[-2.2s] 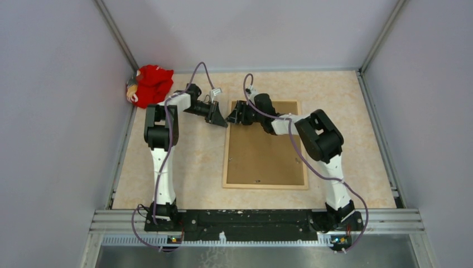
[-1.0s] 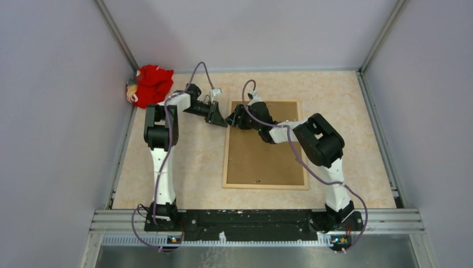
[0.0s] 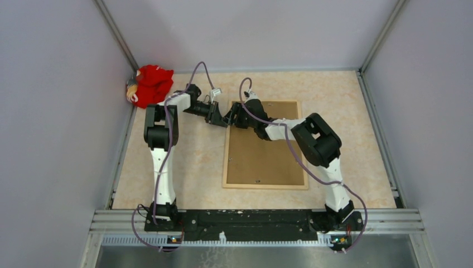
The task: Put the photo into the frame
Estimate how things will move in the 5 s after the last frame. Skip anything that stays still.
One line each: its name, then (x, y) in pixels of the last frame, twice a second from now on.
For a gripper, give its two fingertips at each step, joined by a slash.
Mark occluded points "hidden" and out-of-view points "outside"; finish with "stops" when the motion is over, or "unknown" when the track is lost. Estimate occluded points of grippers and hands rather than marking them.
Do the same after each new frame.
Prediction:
robot's left gripper: (227, 126)/(228, 126) (227, 127)/(227, 128) (221, 137)/(223, 138) (225, 147)/(226, 150) (231, 165)/(233, 173) (222, 120)/(224, 131) (211, 111)/(215, 114) (213, 123)/(214, 124) (210, 151)/(211, 154) (205, 132)/(207, 133) (212, 134)/(213, 134)
robot's right gripper: (222, 120)/(231, 122) (220, 119)/(232, 121) (270, 90)/(285, 97) (283, 102)/(298, 110) (239, 92)/(254, 94) (255, 89)/(272, 93) (298, 135)/(315, 145) (294, 137)/(310, 148) (291, 113)/(306, 123) (289, 104)/(306, 112) (228, 129)/(240, 130)

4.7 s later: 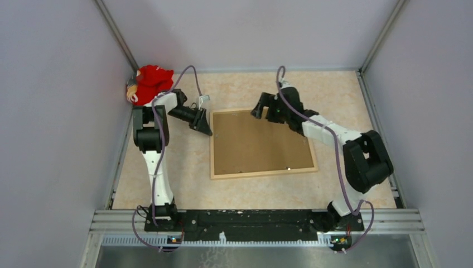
robot's left gripper: (210, 133)/(212, 134) (212, 134)/(212, 134) (212, 134)/(212, 134) (212, 134)/(212, 134) (212, 134)/(212, 134) (212, 134)/(212, 134) (211, 134)/(211, 134) (207, 140)/(207, 140) (211, 154)/(211, 155) (220, 171)/(222, 175) (220, 156)/(220, 162)
robot's right gripper: (253, 112)/(268, 116) (216, 133)/(229, 134) (210, 136)/(221, 136) (207, 138)/(219, 138) (205, 137)/(217, 137) (204, 136)/(216, 137) (205, 135)/(217, 135) (270, 90)/(286, 97) (289, 104)/(304, 113) (257, 85)/(272, 91) (259, 84)/(276, 89)

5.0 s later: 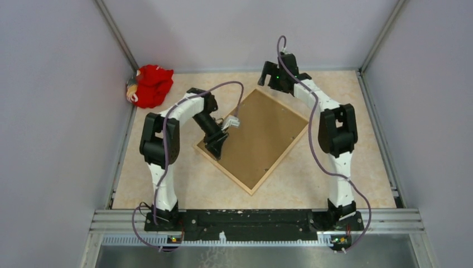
robot's left gripper: (219, 153)/(220, 159) (196, 119)/(198, 121) (207, 138)/(207, 138) (208, 146)/(209, 147) (213, 139)/(214, 140) (215, 145)/(215, 145) stops
robot's right gripper: (259, 84)/(277, 88) (273, 117)/(290, 125) (278, 135)/(293, 145) (287, 122)/(304, 131) (237, 141)/(254, 142) (216, 148)/(231, 147) (210, 152)/(225, 151) (206, 150)/(220, 150) (205, 149)/(219, 149) (204, 148)/(218, 148) (205, 145)/(221, 143)

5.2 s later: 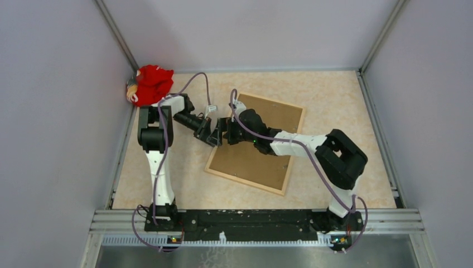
robot's left gripper: (215, 145)/(215, 146) (215, 146)/(215, 146) (215, 146)/(216, 147) (220, 129)/(220, 130) stops
robot's right gripper: (208, 139)/(223, 136) (246, 131)/(262, 133) (266, 121)/(282, 127) (237, 101)/(250, 104) (228, 112)/(239, 113) (226, 112)/(237, 113) (225, 112)/(235, 113) (224, 111)/(234, 113) (223, 108)/(233, 111) (228, 108)/(240, 111) (229, 112)/(241, 114)

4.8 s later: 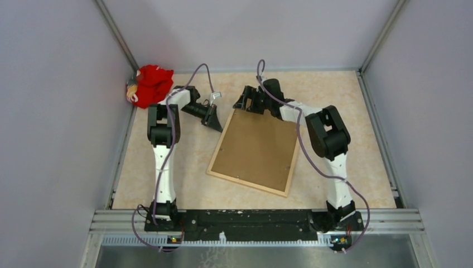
robot's left gripper: (222, 131)/(222, 131) (222, 131)/(222, 131) (222, 131)/(222, 131) (221, 130)/(221, 130) (221, 130)/(221, 130) (221, 130)/(221, 130) (221, 130)/(221, 130) (221, 131)/(221, 131) (219, 136)/(219, 136) (215, 143)/(215, 143) (221, 160)/(221, 161)
robot's right gripper: (233, 107)/(245, 110) (223, 113)/(235, 115) (221, 112)/(233, 114) (242, 105)/(255, 109) (266, 106)/(280, 112) (264, 101)/(277, 107) (263, 101)/(276, 106) (262, 99)/(274, 104) (264, 98)/(280, 105) (290, 99)/(306, 109) (260, 93)/(275, 100)

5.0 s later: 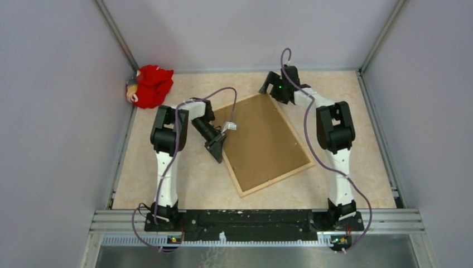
wooden picture frame: (257, 139) (253, 147) (253, 147) (256, 150) (261, 156) stops
robot's left gripper: (222, 162)/(222, 162) (225, 165)/(225, 167) (193, 110)/(194, 110) (205, 131)/(205, 131) (206, 146)/(207, 147) (212, 138)/(213, 138) (212, 142)/(213, 142) stops
robot's right gripper: (258, 93)/(273, 100) (234, 96)/(248, 101) (256, 87)/(272, 92) (236, 113)/(251, 118) (222, 128)/(237, 132) (217, 132)/(231, 137) (213, 131)/(226, 136) (212, 130)/(225, 135) stops

